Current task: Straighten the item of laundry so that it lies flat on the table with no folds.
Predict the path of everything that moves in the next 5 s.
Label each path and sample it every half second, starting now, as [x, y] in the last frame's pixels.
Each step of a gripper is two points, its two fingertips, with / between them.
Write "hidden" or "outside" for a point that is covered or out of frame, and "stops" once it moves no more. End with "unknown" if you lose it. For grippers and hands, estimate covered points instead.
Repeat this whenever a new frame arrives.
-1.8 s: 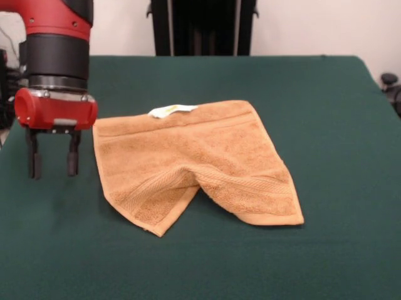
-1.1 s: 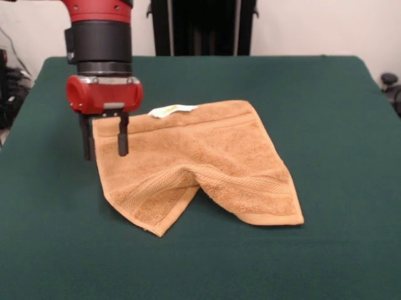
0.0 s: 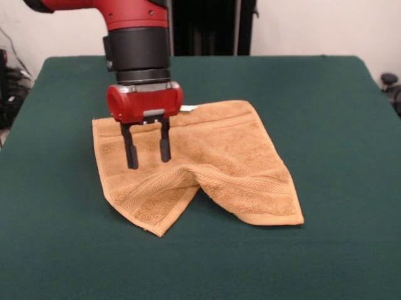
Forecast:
gripper: [166, 162]/[142, 167] [214, 150]/[190, 155] [249, 153]/[226, 157] [218, 165]/[195, 168] [217, 162]/[194, 165] [213, 148]/[191, 152] [218, 107]/[196, 111] [200, 75]/[178, 77] [187, 89]/[165, 92] [180, 98]/[157, 100] [178, 99]/[154, 102]

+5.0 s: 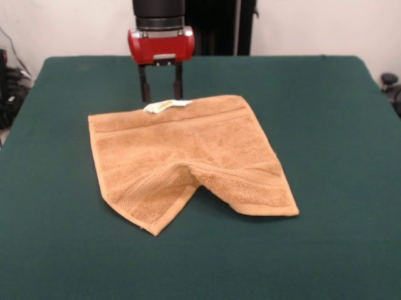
gripper: [178, 99]/[154, 102] [178, 100]/[155, 102] [176, 100]/[153, 102] [175, 100]/[151, 102] [175, 100]/[152, 102] [178, 100]/[154, 103] [178, 101]/[154, 103] [178, 100]/[155, 103] [179, 99]/[156, 102] [178, 98]/[154, 101] [168, 89]/[145, 93]

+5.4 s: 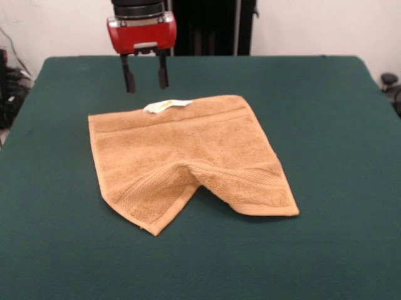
gripper: [164, 88]/[140, 92] [162, 90]/[137, 93] [159, 88]/[135, 91] [160, 88]/[135, 91] [161, 88]/[136, 92] [161, 89]/[136, 92] [161, 89]/[137, 92] [160, 89]/[135, 93] [159, 97]/[135, 100] [159, 102]/[135, 104] [156, 109]/[131, 111]

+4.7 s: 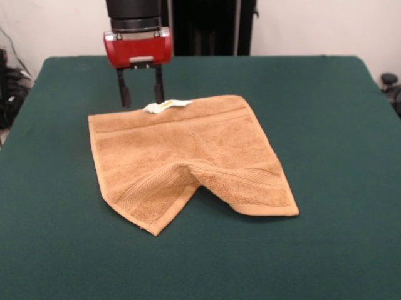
gripper: [159, 104]/[134, 107] [152, 113]/[128, 115] [155, 140]/[131, 143] [158, 151]/[133, 152] [146, 152]/[119, 146] [87, 156]/[59, 148] [60, 166]/[34, 158] [106, 173]/[82, 167] [127, 181]/[104, 176] [130, 184]/[106, 179] [127, 186]/[103, 181]

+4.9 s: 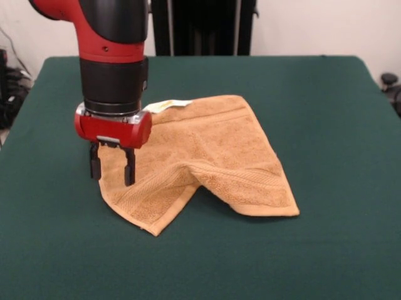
gripper: [127, 186]/[102, 181] [131, 193]/[105, 188] [127, 216]/[98, 209] [108, 225]/[77, 218] [104, 229]/[76, 222] [109, 227]/[81, 220] [136, 220]/[109, 215] [177, 212]/[154, 212] [179, 219]/[156, 219] [178, 221]/[156, 221] [178, 225]/[154, 226]

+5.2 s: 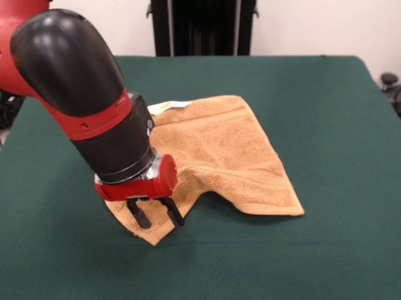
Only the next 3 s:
orange towel: [190, 162] [189, 167] [187, 178] [179, 188] [170, 198] stops
gripper: [176, 230]/[152, 231] [167, 240]/[141, 240] [153, 254]/[127, 255] [135, 266]/[108, 267] [113, 277]/[84, 277] [109, 230]/[79, 231] [91, 173]/[58, 172]

